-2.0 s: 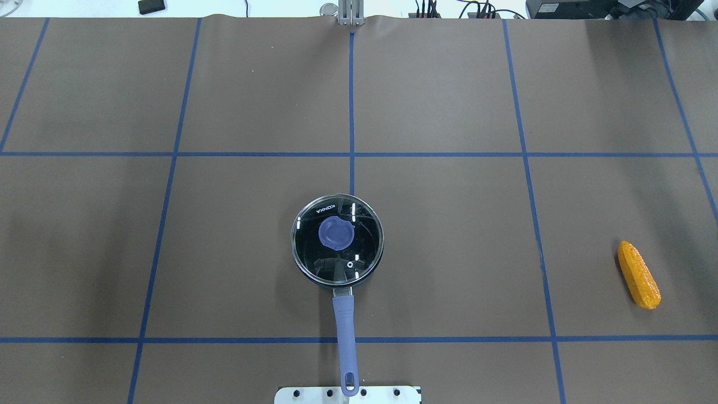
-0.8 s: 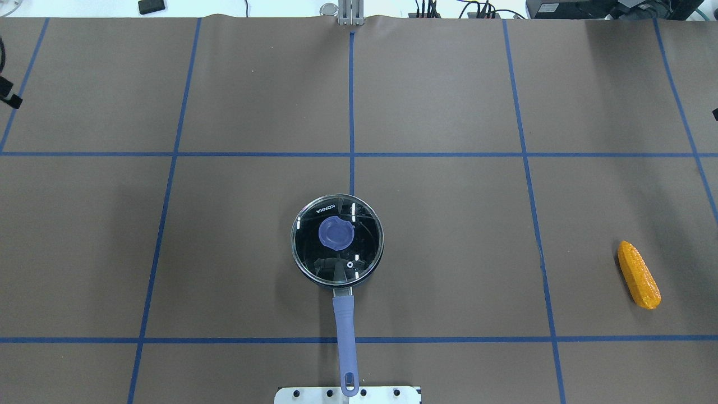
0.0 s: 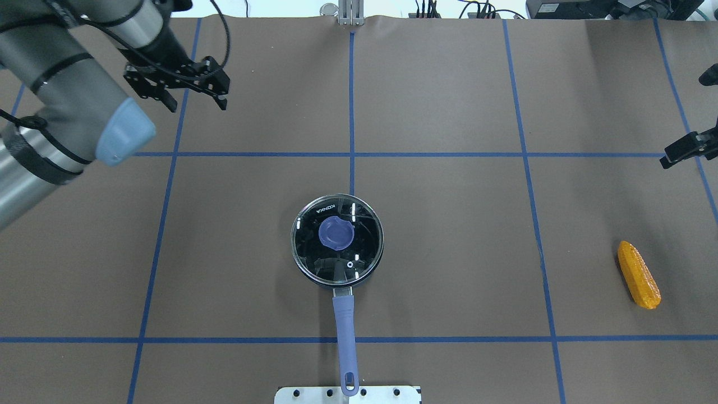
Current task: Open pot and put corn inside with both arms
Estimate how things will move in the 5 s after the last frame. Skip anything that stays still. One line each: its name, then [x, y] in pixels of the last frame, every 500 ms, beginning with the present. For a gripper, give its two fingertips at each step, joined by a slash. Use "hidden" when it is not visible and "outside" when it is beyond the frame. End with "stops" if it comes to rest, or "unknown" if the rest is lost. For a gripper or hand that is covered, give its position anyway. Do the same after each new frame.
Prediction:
yellow corn cob: [638, 275] [638, 275] [638, 275] [638, 275] [638, 276] [637, 277] [636, 279] [625, 268] [607, 247] [602, 241] [600, 238]
robot's left gripper: [177, 109]/[223, 107] [264, 144]/[310, 148] [291, 164]/[337, 171] [300, 178]/[346, 185] [301, 179]/[347, 186] [300, 180]/[347, 187] [300, 179]/[346, 187] [299, 179]/[345, 187] [309, 197]/[355, 207] [309, 213]/[355, 225] [312, 226]/[358, 238]
robot's right gripper: [666, 163]/[705, 155] [650, 198]/[689, 189] [625, 225]/[664, 217] [611, 256]/[649, 245] [614, 277]/[651, 264] [621, 288]/[656, 275] [627, 289]/[648, 281] [621, 282]/[638, 275] [598, 256]/[614, 250] [591, 249]/[607, 244] [591, 249]/[607, 243]

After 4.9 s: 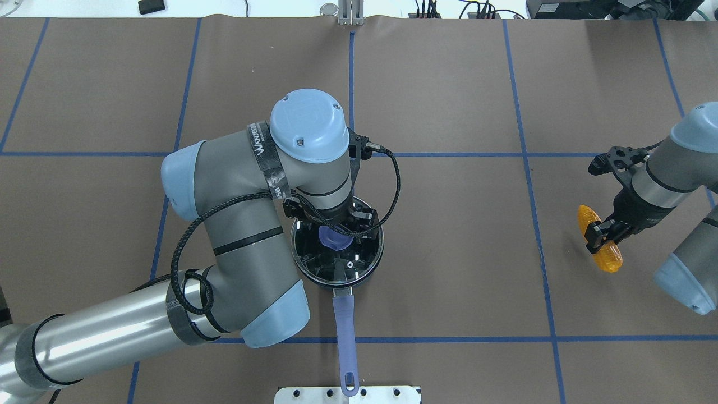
glass lid with blue knob: [337, 239] [337, 239] [337, 239] [339, 237] [337, 227] [333, 215] [268, 174] [221, 157] [173, 145] [128, 154] [125, 171]
yellow corn cob: [600, 238] [600, 238] [600, 238] [577, 225] [545, 212] [511, 202] [433, 222] [388, 235] [347, 248] [326, 252] [326, 252]
robot's left gripper: [312, 224]/[358, 236] [314, 231]/[359, 243] [317, 235]/[358, 245] [321, 237]/[357, 244] [316, 220]/[350, 227] [297, 196]/[330, 203] [242, 165]/[274, 175] [184, 138]/[213, 151] [143, 130]/[171, 145] [102, 140]/[128, 156] [85, 153]/[110, 169]
robot's right gripper: [591, 249]/[607, 243] [591, 249]/[608, 243] [591, 249]/[607, 243] [580, 243]/[596, 238] [520, 216]/[537, 210] [479, 215]/[497, 210] [421, 235]/[440, 230] [365, 249]/[384, 244] [341, 255]/[384, 246] [360, 227]/[404, 221] [449, 165]/[491, 164]

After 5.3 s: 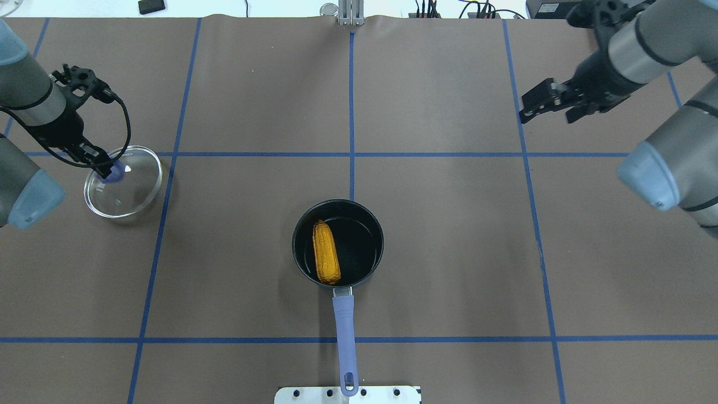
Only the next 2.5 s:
robot's left gripper: [81, 159]/[106, 174] [79, 165]/[105, 181] [50, 146]/[86, 164] outside outside outside
robot's right gripper: [520, 120]/[563, 119] [625, 78]/[675, 69] outside outside outside outside

